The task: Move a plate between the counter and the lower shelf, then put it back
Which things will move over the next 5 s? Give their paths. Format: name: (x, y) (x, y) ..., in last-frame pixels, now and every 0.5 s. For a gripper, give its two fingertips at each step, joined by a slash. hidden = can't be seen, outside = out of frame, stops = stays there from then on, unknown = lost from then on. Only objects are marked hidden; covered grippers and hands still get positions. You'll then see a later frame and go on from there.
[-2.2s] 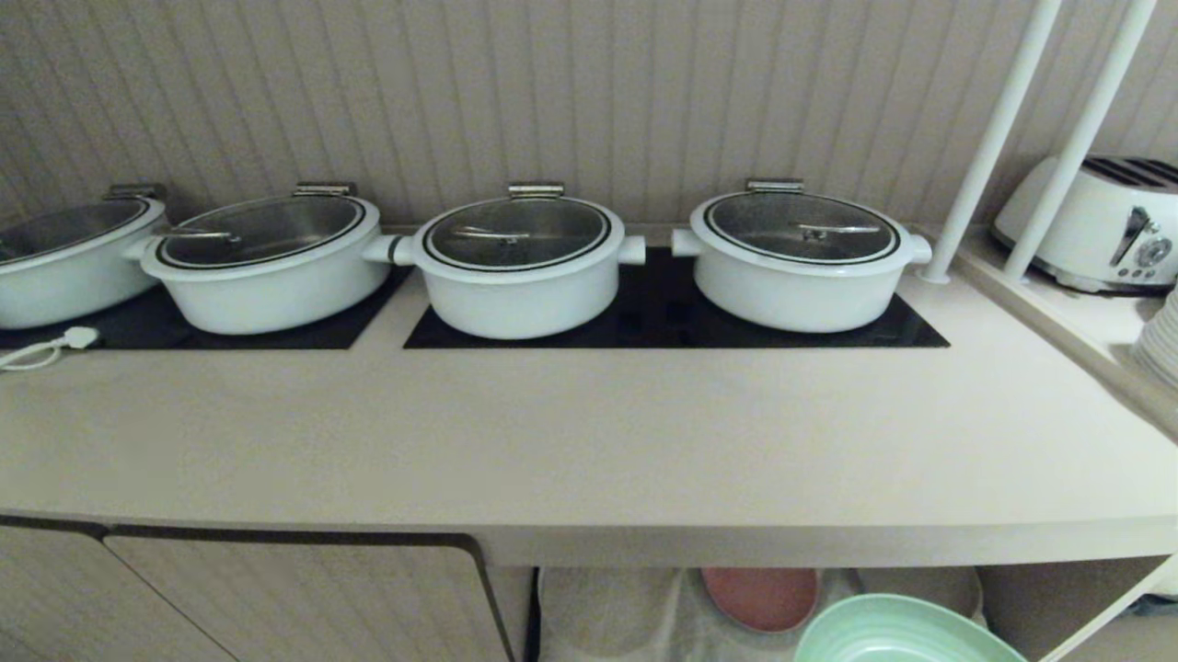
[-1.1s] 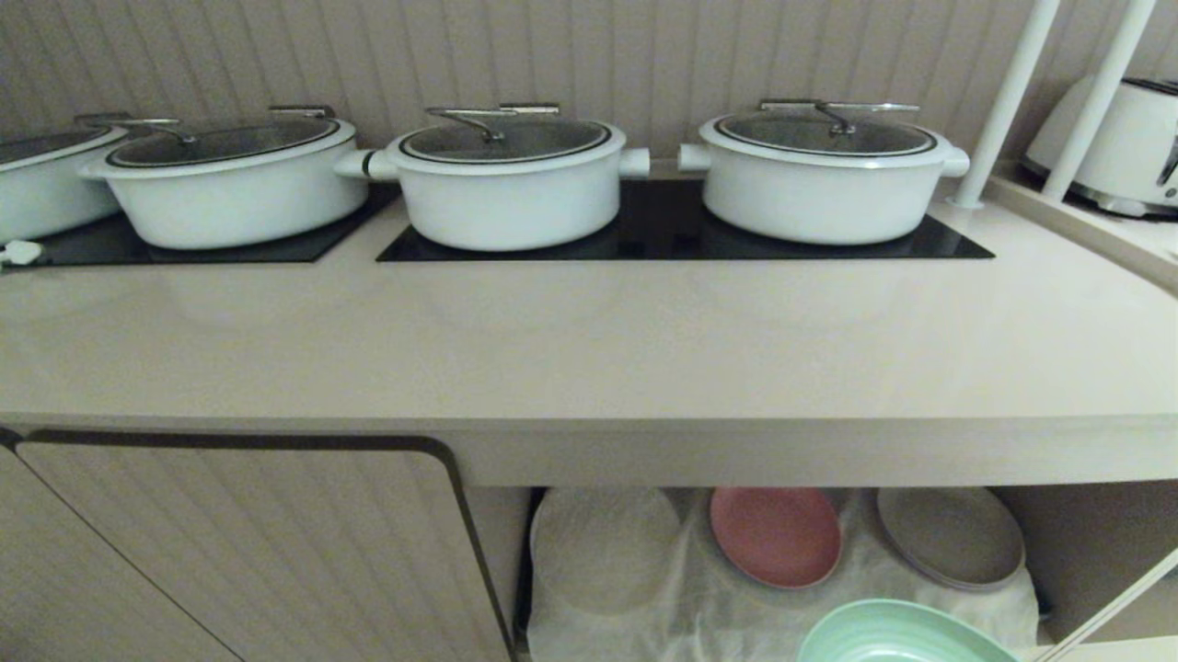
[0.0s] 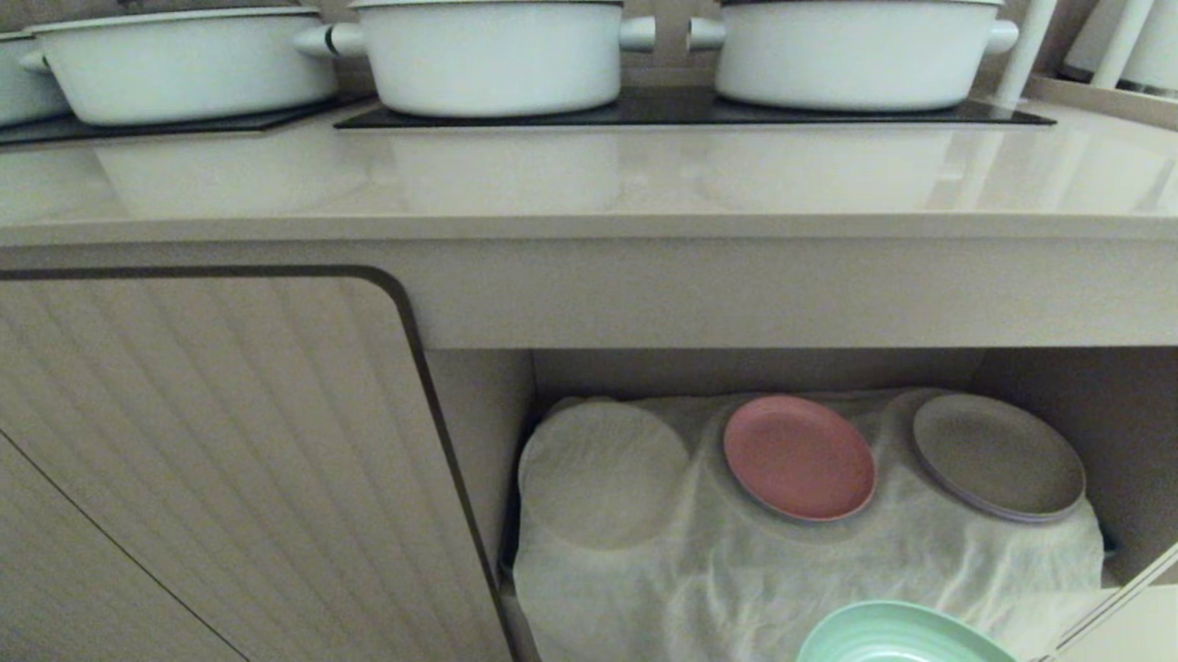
green plate: (911, 657) (911, 657) (912, 655) (913, 654) (913, 651) (911, 646) (907, 639) (896, 627) (867, 600) (824, 570) (776, 545)
robot's right gripper: outside outside outside outside outside outside outside outside (984, 628)/(989, 630) (922, 580)/(927, 582) (860, 546)/(864, 548)

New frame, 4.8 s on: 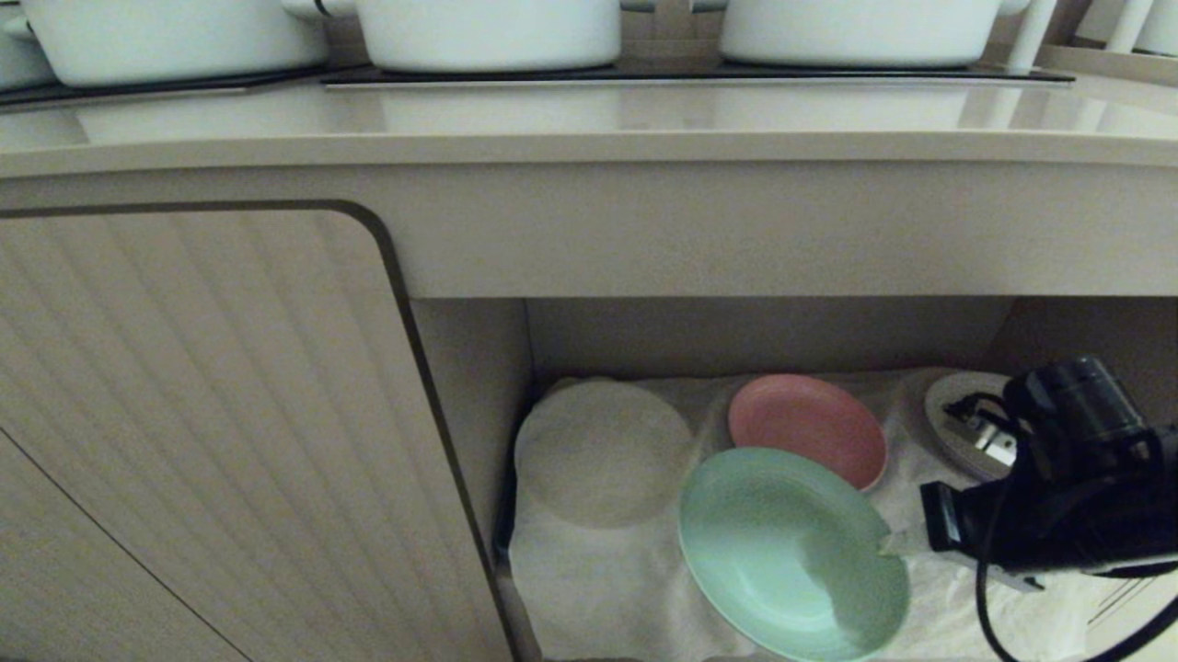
green plate: (793, 553) (750, 532) (706, 510) (667, 481) (644, 474) (627, 461) (620, 450) stops
robot's right gripper: (885, 554)/(890, 556) (823, 534)/(827, 536) (785, 517)/(789, 519) (746, 493)/(750, 496) (715, 488)/(719, 490) (700, 478)/(703, 480) (689, 467)/(692, 469) (682, 465)/(686, 467) (679, 465)/(682, 467) (673, 464)/(684, 471) (659, 453)/(699, 476)

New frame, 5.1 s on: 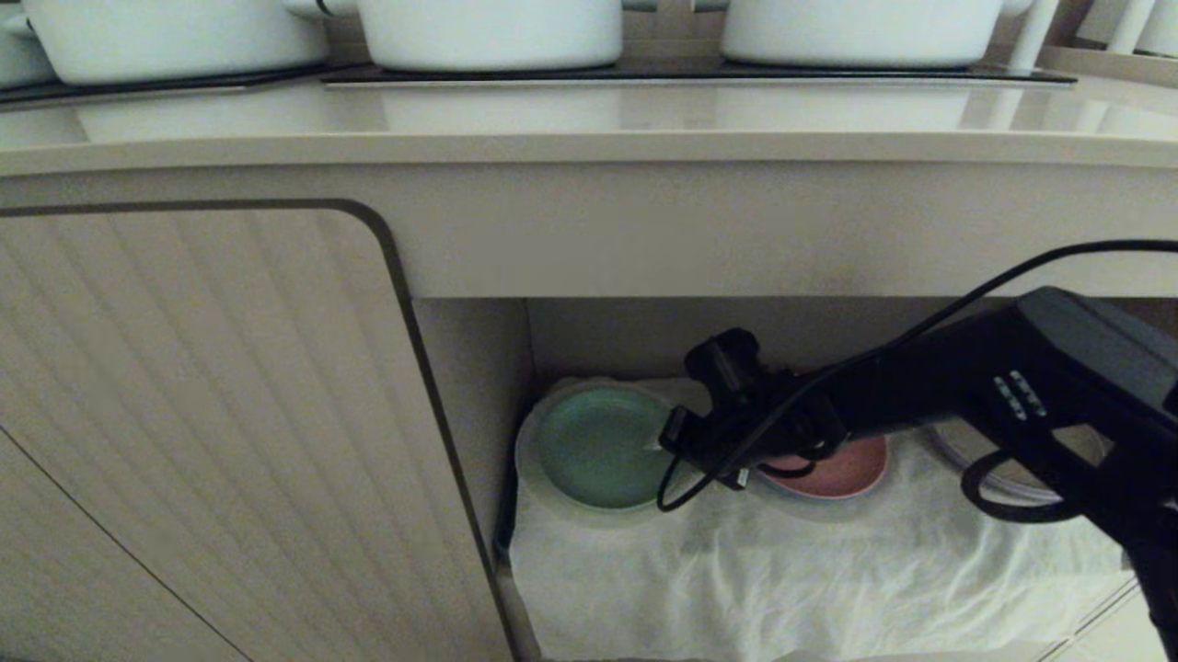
robot's right gripper: (658, 452)/(703, 478) (661, 457)/(719, 490) (665, 463)/(731, 499) (667, 479)/(740, 516) (674, 508)/(754, 545) (699, 546)/(757, 567) (768, 598)/(771, 599) outside outside outside outside

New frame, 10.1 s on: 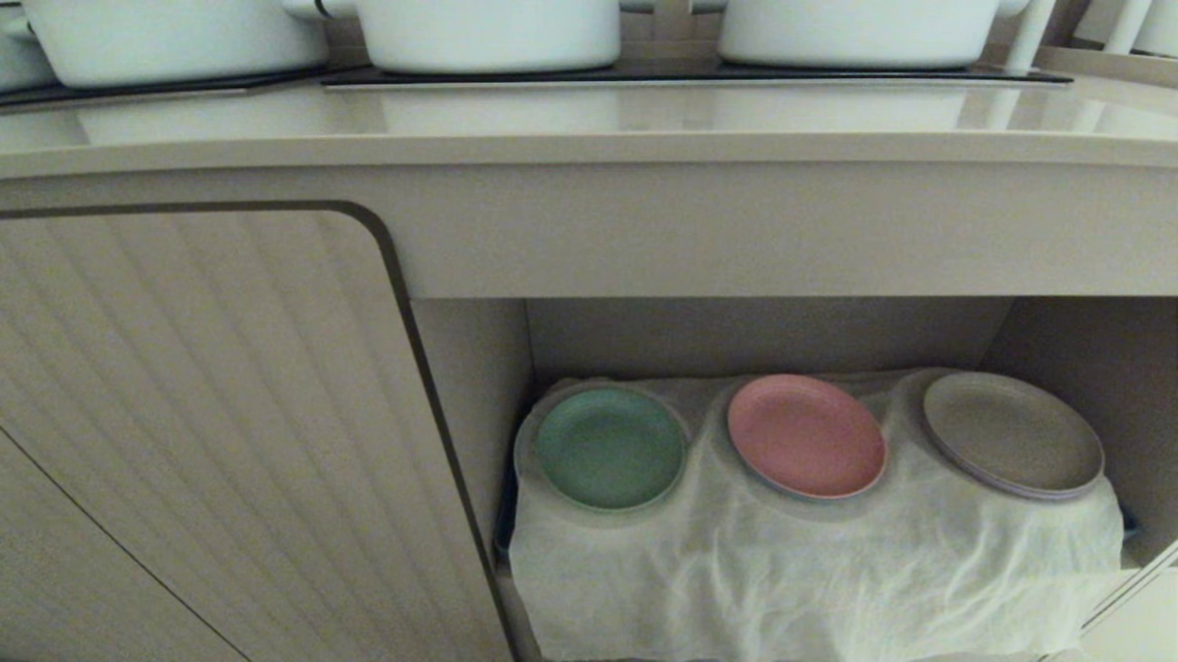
green plate: (611, 447) (611, 447) (663, 447) (703, 449) stops
robot's right gripper: outside outside outside outside outside outside outside (1142, 614)/(1146, 611) (957, 644)/(958, 639) (854, 632)/(855, 629) (816, 565)/(818, 563)

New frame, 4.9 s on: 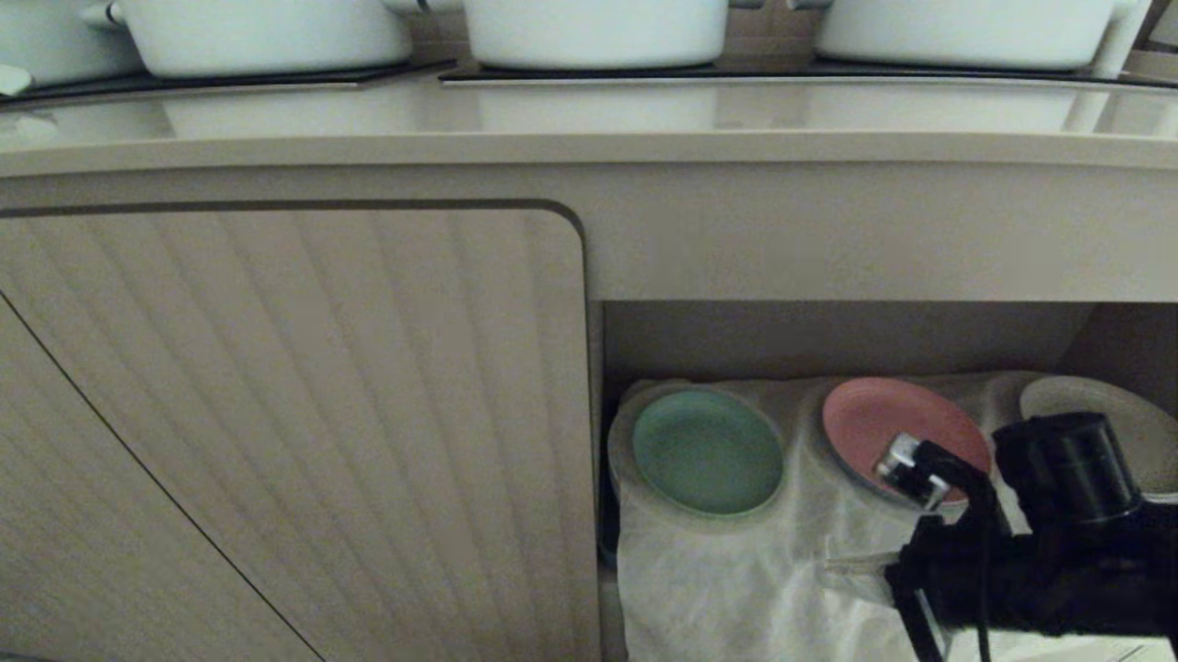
robot's right gripper: (821, 583)/(823, 581) (798, 530)/(801, 529) (756, 491)/(758, 491) (755, 483)/(757, 483) (762, 467)/(764, 467) (759, 460)/(761, 460) (751, 457)/(786, 462) (741, 450)/(796, 458) (727, 435)/(791, 451) (733, 446)/(803, 462) (746, 455)/(820, 470)

